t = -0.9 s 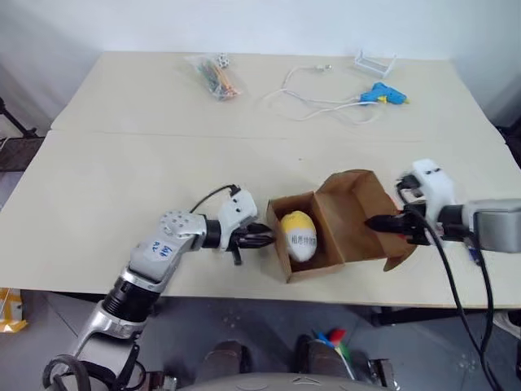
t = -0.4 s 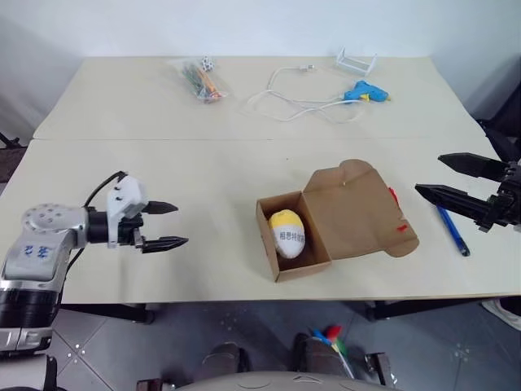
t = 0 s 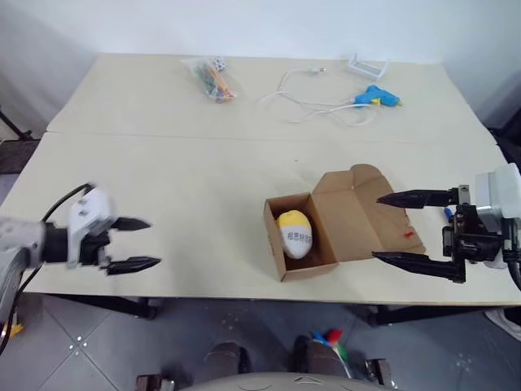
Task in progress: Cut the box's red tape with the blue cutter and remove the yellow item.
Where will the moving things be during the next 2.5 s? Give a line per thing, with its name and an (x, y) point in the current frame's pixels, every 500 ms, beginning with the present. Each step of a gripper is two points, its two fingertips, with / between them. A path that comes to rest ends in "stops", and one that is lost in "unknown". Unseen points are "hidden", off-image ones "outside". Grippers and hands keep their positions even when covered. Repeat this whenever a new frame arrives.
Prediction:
yellow and white plush capsule: (295, 234) (289, 234) (291, 232) (304, 221) (232, 169) (156, 196)
left gripper: (162, 260)/(152, 225) (300, 239)/(293, 198) (294, 244)/(292, 211) (311, 222)/(304, 206) (232, 166)/(224, 157) (160, 194)/(146, 186)
right gripper: (372, 253)/(376, 200) (379, 247)/(392, 200) (377, 254)/(395, 206) (377, 251)/(398, 203) (355, 234)/(377, 186) (326, 234)/(339, 184)

